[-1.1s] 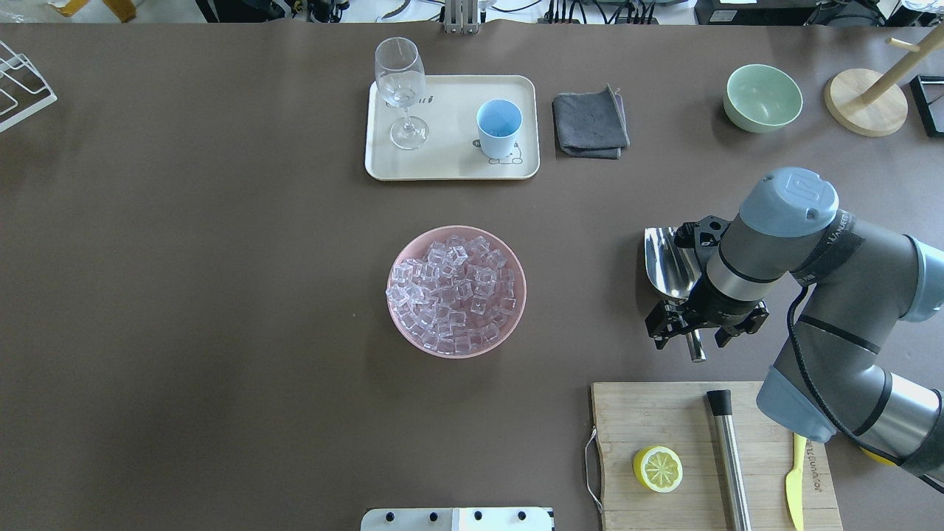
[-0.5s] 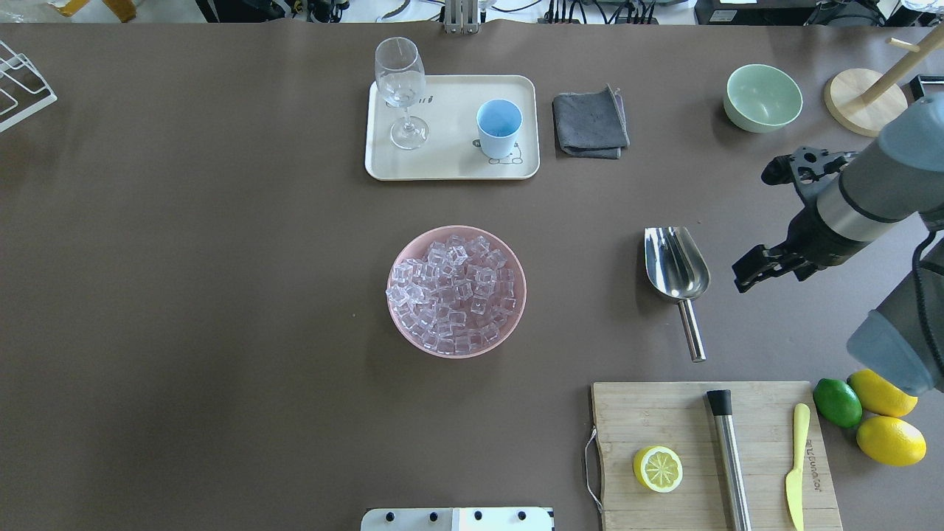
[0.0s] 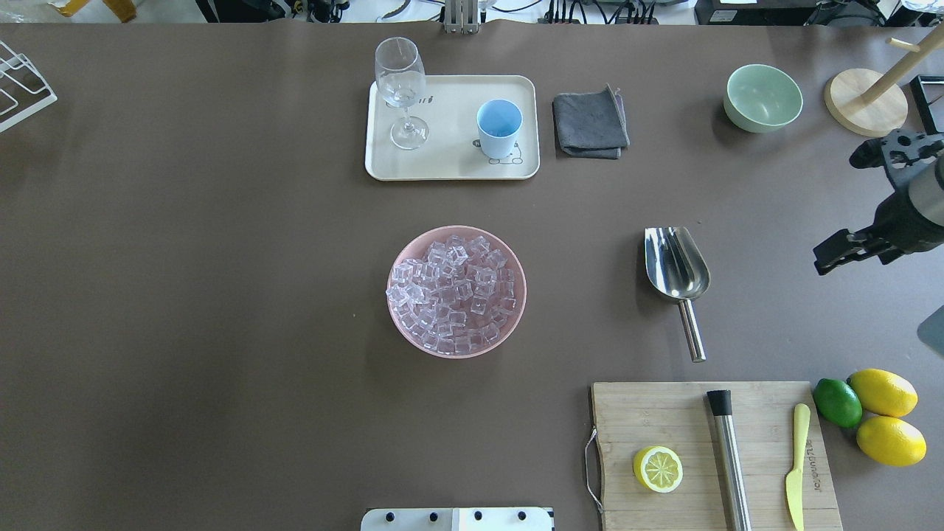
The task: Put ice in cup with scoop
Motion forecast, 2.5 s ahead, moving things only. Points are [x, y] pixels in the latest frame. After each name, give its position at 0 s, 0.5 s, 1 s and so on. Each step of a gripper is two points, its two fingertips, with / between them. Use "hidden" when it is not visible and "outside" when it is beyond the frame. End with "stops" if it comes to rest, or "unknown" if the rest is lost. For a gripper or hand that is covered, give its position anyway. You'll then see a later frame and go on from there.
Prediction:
robot's right gripper: [863, 266]/[925, 255] outside outside outside outside outside

